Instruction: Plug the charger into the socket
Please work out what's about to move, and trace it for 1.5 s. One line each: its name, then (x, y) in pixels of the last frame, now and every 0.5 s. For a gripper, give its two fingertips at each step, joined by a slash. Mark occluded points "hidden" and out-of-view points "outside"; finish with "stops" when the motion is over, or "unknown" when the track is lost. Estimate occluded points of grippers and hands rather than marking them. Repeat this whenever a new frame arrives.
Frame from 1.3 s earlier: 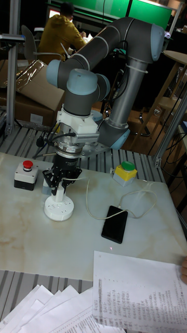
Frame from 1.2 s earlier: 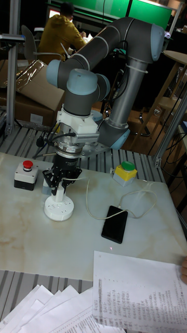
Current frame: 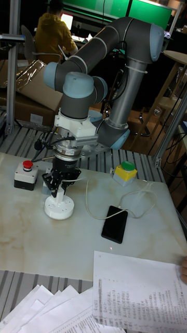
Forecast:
white charger plug: (60, 196) (58, 197) stops
round white power socket: (59, 207) (58, 209) (57, 211) (57, 211)
black robot gripper: (54, 197)/(65, 194) (51, 196)/(66, 191) (51, 185)/(65, 180) (56, 159)/(60, 158)

